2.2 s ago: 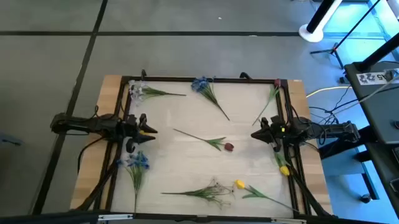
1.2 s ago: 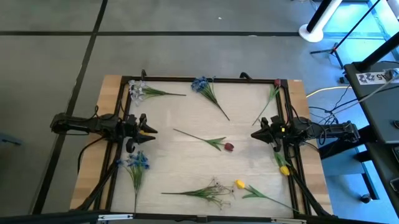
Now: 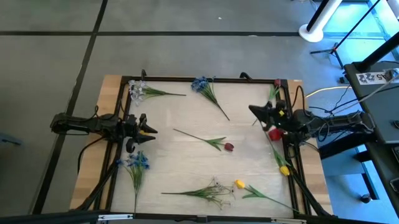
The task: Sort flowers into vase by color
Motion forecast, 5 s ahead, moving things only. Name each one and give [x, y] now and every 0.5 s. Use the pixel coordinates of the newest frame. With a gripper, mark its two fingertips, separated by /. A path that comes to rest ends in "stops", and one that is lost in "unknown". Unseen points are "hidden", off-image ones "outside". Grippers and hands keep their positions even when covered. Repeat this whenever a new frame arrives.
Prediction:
blue flower bunch: [206, 92] [206, 92] [206, 92] [206, 92] [202, 87] [192, 82] [188, 85] [196, 82] [195, 83] [190, 93] [203, 105]
robot's left gripper: [157, 134]/[155, 139] [157, 134]/[155, 139] [157, 134]/[155, 139] [157, 133]/[156, 138] [145, 121]/[140, 124] [139, 114]/[133, 118] [170, 123]/[166, 129] [207, 121]/[207, 129] [211, 115]/[211, 122] [211, 122]/[211, 122] [211, 133]/[211, 134]
robot's right gripper: [248, 106]/[248, 106] [227, 88]/[228, 88] [208, 94]/[216, 92] [213, 103]/[219, 100] [214, 102]/[215, 102] [191, 95]/[191, 94] [195, 113]/[195, 112] [202, 109]/[202, 108] [201, 106]/[201, 105] [197, 115]/[198, 112] [197, 122]/[199, 111]

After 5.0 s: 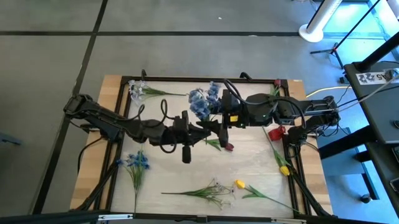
blue flower bunch: [203, 105] [207, 106] [231, 101] [239, 102] [235, 104] [259, 92] [280, 86] [278, 89] [276, 92] [273, 95] [270, 98]
red vase: [276, 134] [276, 134] [276, 134] [276, 134] [276, 134] [276, 134] [275, 133] [270, 132] [265, 130] [261, 129] [259, 129]
robot's left gripper: [211, 133]/[211, 134] [209, 133]/[209, 136] [182, 135]/[182, 139] [185, 137]/[185, 139] [181, 144]/[181, 146] [182, 137]/[182, 139] [184, 131]/[185, 133] [185, 128]/[185, 130] [184, 130]/[185, 132] [184, 131]/[185, 133] [185, 128]/[186, 130]
robot's right gripper: [197, 122]/[199, 111] [199, 121]/[199, 120] [233, 107]/[234, 107] [237, 113]/[238, 113] [227, 116]/[227, 116] [261, 96]/[261, 96] [277, 97]/[277, 97] [277, 107]/[278, 107] [270, 103]/[271, 103] [263, 102]/[264, 102] [258, 110]/[261, 108]

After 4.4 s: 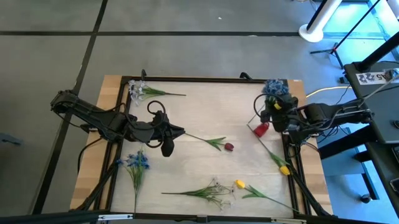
blue flower bunch: [274, 94] [271, 97] [268, 101] [266, 103] stops
blue flower bunch: [136, 170] [136, 170] [136, 170] [136, 170] [136, 170] [136, 170] [139, 170] [155, 157] [189, 127] [208, 101] [214, 104]
robot's left gripper: [184, 130]/[185, 132] [185, 130]/[186, 133] [191, 130]/[192, 132] [190, 147]/[191, 149] [147, 187]/[149, 188] [136, 185]/[139, 185] [135, 177]/[142, 177] [155, 166]/[155, 166] [194, 137]/[194, 137] [215, 114]/[215, 114] [224, 124]/[224, 125]
robot's right gripper: [265, 101]/[266, 101] [259, 108]/[261, 107] [257, 118]/[263, 112] [264, 112]/[271, 107] [269, 109]/[275, 102] [271, 107]/[276, 99] [275, 116]/[278, 107] [268, 115]/[269, 104] [255, 111]/[255, 101] [225, 118]/[227, 104] [213, 117]/[215, 110]

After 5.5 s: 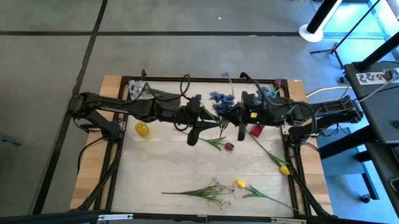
blue flower bunch: [221, 108] [259, 106] [269, 105] [267, 106] [267, 109] [270, 113] [268, 116] stops
red tulip: [211, 141] [211, 141] [211, 141] [211, 141] [211, 141] [211, 141] [211, 141] [211, 141] [210, 141] [207, 129] [214, 100]
robot's left gripper: [219, 121]/[219, 126] [199, 117]/[200, 123] [211, 109]/[212, 113] [214, 111]/[216, 115] [209, 115]/[211, 120] [202, 125]/[205, 130] [204, 131]/[206, 136] [205, 134]/[206, 140] [206, 141]/[206, 144] [204, 134]/[204, 134] [216, 103]/[216, 103]
robot's right gripper: [218, 112]/[218, 111] [254, 111]/[254, 111] [264, 110]/[264, 110] [261, 114]/[261, 113] [263, 115]/[265, 109] [268, 121]/[273, 112] [275, 123]/[280, 111] [280, 121]/[284, 110] [284, 103]/[289, 93] [283, 87]/[288, 74] [245, 99]/[253, 83]

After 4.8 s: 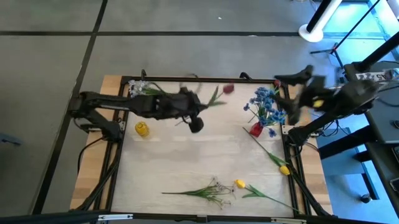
blue flower bunch: [264, 102] [264, 102] [264, 102] [264, 102] [264, 102] [268, 101] [278, 100] [287, 103] [284, 103] [283, 103] [280, 103]
blue flower bunch: [268, 116] [268, 116] [268, 116] [268, 116] [269, 116] [273, 115] [279, 113] [280, 112] [279, 112] [278, 112] [277, 115]
red tulip: [211, 103] [219, 96] [222, 100] [231, 113] [249, 120] [253, 117] [253, 112] [255, 110] [260, 107] [261, 110] [261, 115]
robot's left gripper: [207, 108]/[207, 108] [219, 106]/[219, 106] [218, 111]/[219, 112] [191, 100]/[192, 107] [190, 96]/[191, 102] [190, 98]/[191, 104] stops
robot's right gripper: [265, 95]/[271, 79] [217, 105]/[224, 91] [214, 100]/[215, 97] [224, 107]/[225, 107] [246, 119]/[246, 119] [252, 111]/[252, 110] [252, 110]/[253, 110] [251, 109]/[252, 109] [256, 107]/[256, 107] [259, 114]/[259, 114] [256, 117]/[262, 114]

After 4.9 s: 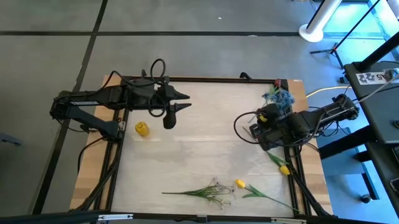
blue flower bunch: [277, 114] [276, 119] [274, 122] stops
red tulip: [267, 98] [267, 98] [267, 98] [267, 98] [267, 98] [267, 98] [267, 98] [264, 96] [246, 69] [240, 61] [248, 106]
robot's left gripper: [189, 98]/[191, 104] [181, 102]/[182, 107] [183, 101]/[184, 106] [183, 116]/[184, 122] [183, 133]/[183, 138] [181, 123]/[182, 128] [185, 114]/[186, 118] [178, 111]/[178, 116] [177, 100]/[177, 105] [173, 95]/[170, 103] [176, 119]/[172, 129]
robot's right gripper: [257, 117]/[262, 114] [254, 116]/[264, 109] [257, 84]/[268, 81] [261, 66]/[272, 67] [266, 82]/[276, 84] [266, 90]/[274, 94] [269, 99]/[272, 101] [267, 97]/[267, 97] [245, 67]/[245, 67] [232, 56]/[232, 56] [240, 119]/[240, 119]

